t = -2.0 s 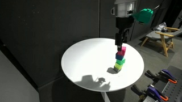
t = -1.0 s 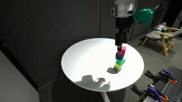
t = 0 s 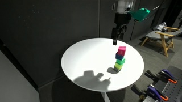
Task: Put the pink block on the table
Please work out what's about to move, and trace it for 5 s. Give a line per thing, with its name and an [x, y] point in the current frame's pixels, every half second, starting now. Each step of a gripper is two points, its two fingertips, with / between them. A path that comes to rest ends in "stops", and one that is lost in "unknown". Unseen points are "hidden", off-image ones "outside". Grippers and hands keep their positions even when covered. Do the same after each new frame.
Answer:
gripper: [122, 39]/[116, 45] [122, 37]/[116, 42] [123, 38]/[116, 41] [122, 40]/[115, 43] [122, 42]/[115, 45] [124, 42]/[117, 46] [125, 43]/[118, 46] [125, 44]/[119, 48] [125, 45]/[120, 49] [126, 46]/[120, 50] [125, 48]/[121, 51]

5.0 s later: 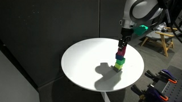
pink block: [122, 51] [122, 51] [122, 50] [123, 46] [125, 42] [130, 41] [132, 42] [134, 42] [135, 44] [135, 45] [135, 46]
gripper: [125, 48]/[121, 51] [124, 48]/[121, 51] [124, 47]/[121, 50] [125, 44]/[122, 46] [128, 40]/[125, 42] [132, 39]/[129, 40] [135, 39]/[131, 40] [137, 40]/[133, 41] [138, 42]/[134, 43] stops

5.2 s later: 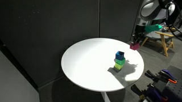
pink block: [135, 46] [133, 49] [131, 50] [128, 51] [127, 53] [127, 55] [127, 56] [127, 58] stops
gripper: [137, 45]/[133, 46] [136, 47]/[132, 48] [133, 48]/[130, 49] [131, 50]/[127, 51] [129, 51]/[125, 52] [128, 53]/[125, 54] [128, 55]/[125, 56] [128, 55]/[124, 57] [130, 55]/[124, 56] [131, 54]/[125, 56] [132, 53]/[126, 55]

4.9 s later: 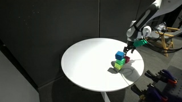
gripper: [132, 53]/[126, 55] [132, 51]/[126, 53] [131, 49]/[125, 51] [130, 49]/[124, 52] [129, 49]/[123, 52] [130, 46]/[124, 49] [134, 43]/[128, 46] [138, 40]/[132, 44] [140, 38]/[134, 42] [142, 37]/[137, 40] [145, 35]/[140, 39]

